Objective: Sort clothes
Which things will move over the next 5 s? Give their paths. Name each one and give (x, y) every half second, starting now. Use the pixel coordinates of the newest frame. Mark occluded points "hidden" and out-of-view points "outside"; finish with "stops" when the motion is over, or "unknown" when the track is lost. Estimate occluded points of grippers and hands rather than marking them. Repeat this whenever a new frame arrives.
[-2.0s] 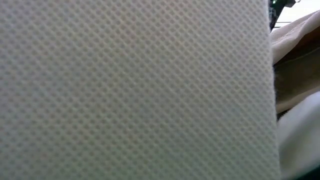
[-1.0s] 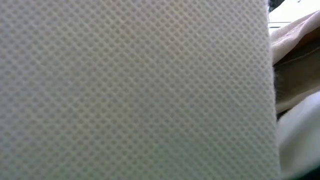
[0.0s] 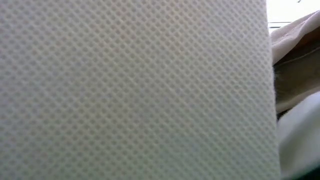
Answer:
white fabric storage box: (137, 90) (137, 90) (139, 90) (139, 90) (139, 90) (139, 90) (139, 90) (141, 90) (141, 90) (145, 90) (158, 90)

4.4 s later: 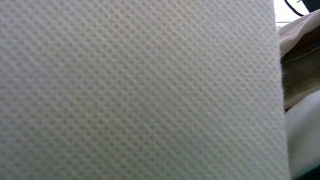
white fabric storage box: (142, 90) (158, 90) stops

